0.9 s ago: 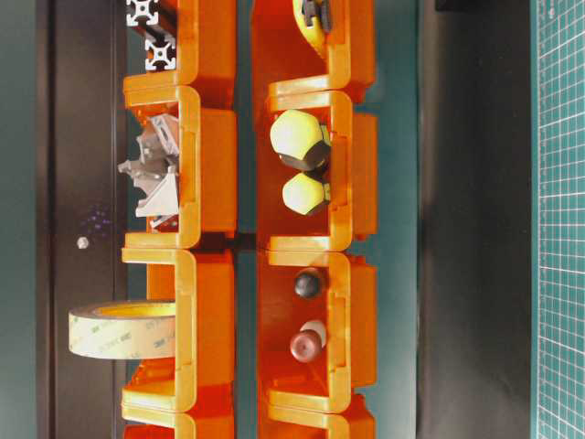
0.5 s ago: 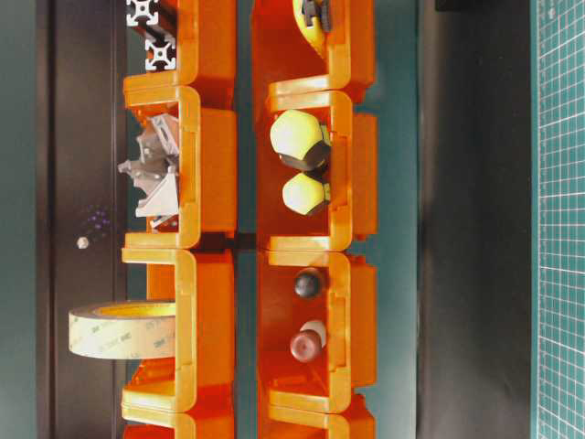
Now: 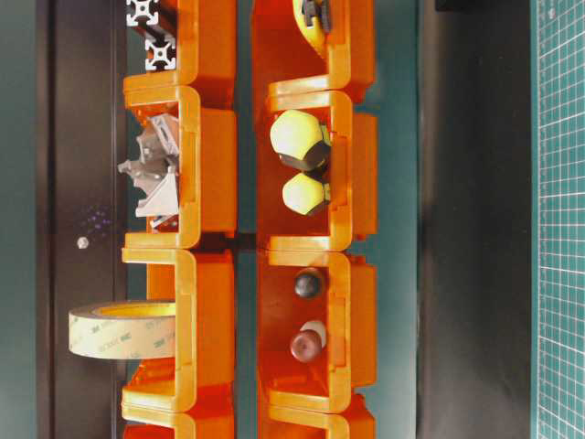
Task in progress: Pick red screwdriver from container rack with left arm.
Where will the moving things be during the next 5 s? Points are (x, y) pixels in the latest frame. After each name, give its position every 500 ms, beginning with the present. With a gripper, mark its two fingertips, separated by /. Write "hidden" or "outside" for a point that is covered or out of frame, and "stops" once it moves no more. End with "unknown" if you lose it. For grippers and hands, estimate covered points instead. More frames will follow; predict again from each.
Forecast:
red and white screwdriver: (309, 340) (309, 340) (309, 340) (309, 340) (309, 340) (308, 339) (307, 337) (209, 348) (54, 367) (309, 342) (457, 273)
black gripper: outside outside (220, 316)/(229, 328) (234, 324)/(269, 339) (254, 326)/(315, 347) (276, 324)/(342, 348) (287, 328)/(328, 344) outside outside (297, 364)/(375, 430) (411, 280)/(475, 327)

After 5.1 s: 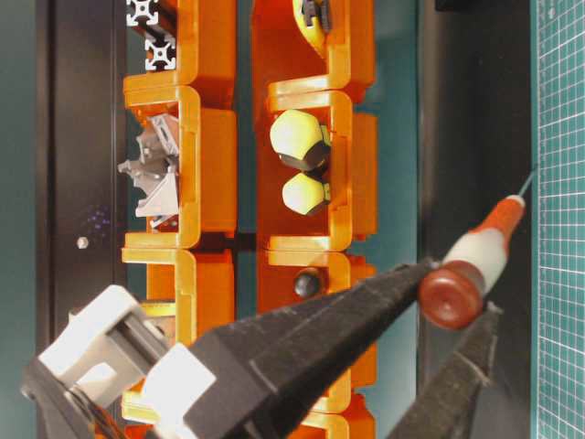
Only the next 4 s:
red and white screwdriver: (477, 260) (504, 248) (495, 230) hidden hidden hidden hidden hidden hidden
black gripper: (433, 263)/(495, 306) (469, 249)/(526, 291) (469, 233)/(524, 280) (514, 252)/(582, 357) (380, 321)/(465, 375) outside outside outside outside

